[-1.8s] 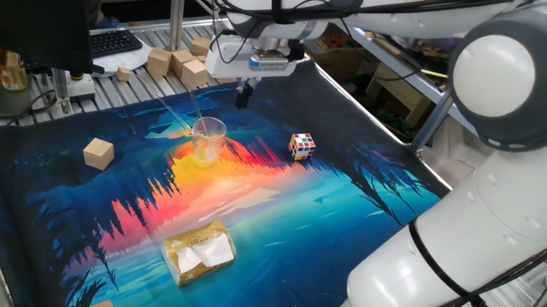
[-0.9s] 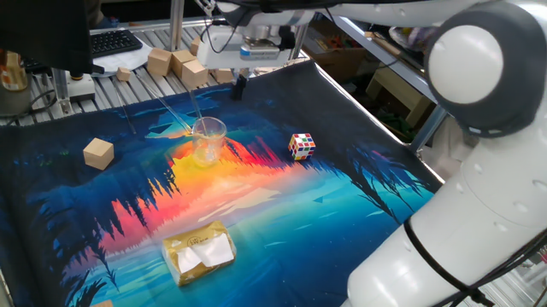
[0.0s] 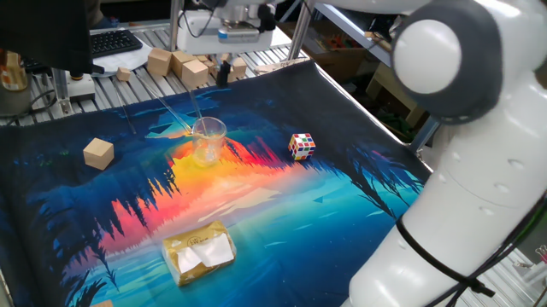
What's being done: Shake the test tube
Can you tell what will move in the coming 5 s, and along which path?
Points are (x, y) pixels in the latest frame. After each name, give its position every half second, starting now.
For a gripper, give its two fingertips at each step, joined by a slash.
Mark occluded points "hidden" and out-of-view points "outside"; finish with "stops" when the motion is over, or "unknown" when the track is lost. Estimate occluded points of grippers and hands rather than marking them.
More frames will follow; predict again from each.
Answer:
gripper: (221, 86)/(221, 86) (216, 79)/(216, 79) (213, 75)/(213, 75) (211, 75)/(211, 75) (210, 74)/(210, 74) (211, 74)/(211, 74) (204, 67)/(204, 67) (198, 68)/(198, 68) (195, 70)/(195, 70) (193, 72)/(193, 72) (191, 71)/(191, 71)

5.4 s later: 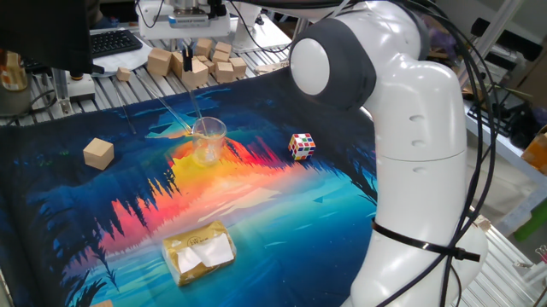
gripper: (188, 71)/(188, 71) (187, 75)/(187, 75) (188, 78)/(188, 78) (188, 79)/(188, 79) (188, 79)/(188, 79) (188, 79)/(188, 79) (188, 79)/(188, 79) (188, 79)/(188, 79) (206, 83)/(173, 85) (208, 88)/(175, 90) (209, 91)/(176, 92)

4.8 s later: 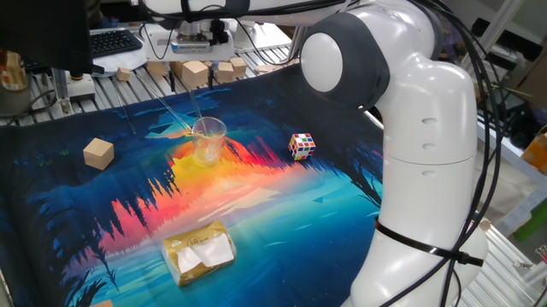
gripper: (208, 89)/(175, 91) (209, 91)/(176, 92) (210, 90)/(177, 93) (210, 90)/(177, 93) (210, 90)/(178, 93) (210, 91)/(177, 93) (209, 92)/(176, 93) (209, 93)/(176, 94) (209, 97)/(177, 99) (210, 101)/(178, 103) (212, 105)/(180, 108)

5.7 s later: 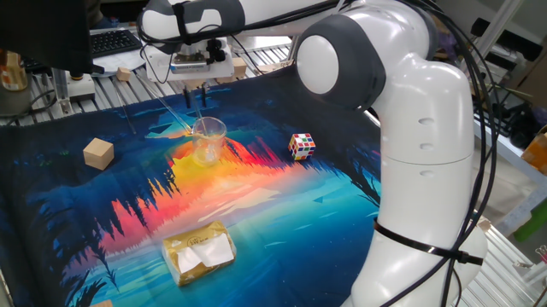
glass test tube: (200, 125) (199, 126) (199, 126) (200, 120) (204, 106) (212, 91) (221, 81) (223, 73) (214, 61) (214, 65) (214, 70)
gripper: (212, 105)/(180, 108) (212, 105)/(180, 108) (201, 106)/(192, 107) (198, 102)/(196, 102) (203, 84)/(200, 84) (211, 67)/(209, 67) (221, 60)/(218, 60) (221, 52)/(218, 53) (216, 49)/(213, 48) (212, 48)/(209, 47) (217, 49)/(214, 49)

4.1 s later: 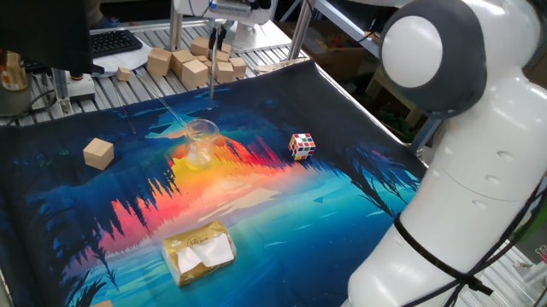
glass test tube: (214, 61) (214, 66) (216, 69) (225, 66) (218, 66) (205, 71) (211, 70) (215, 69) (208, 73) (202, 78) (199, 84)
gripper: (216, 49)/(213, 48) (212, 48)/(209, 47) (217, 49)/(214, 49) (224, 47)/(222, 47) (219, 47)/(217, 47) (204, 50)/(201, 50) (208, 49)/(205, 50) (212, 49)/(209, 49) (208, 50)/(205, 50) (203, 55)/(200, 55) (202, 61)/(200, 60)

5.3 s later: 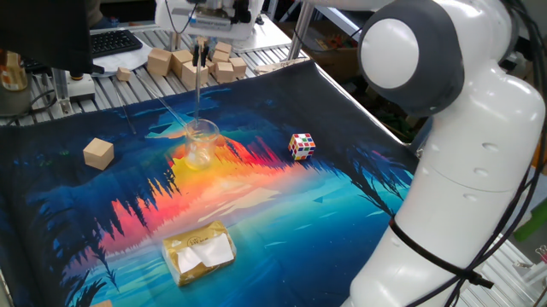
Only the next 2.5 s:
glass test tube: (197, 88) (196, 96) (198, 105) (200, 113) (202, 119) (203, 123)
gripper: (200, 67)/(197, 67) (197, 73)/(195, 73) (199, 84)/(196, 84) (202, 97)/(199, 97) (202, 102)/(200, 102) (203, 105)/(200, 105)

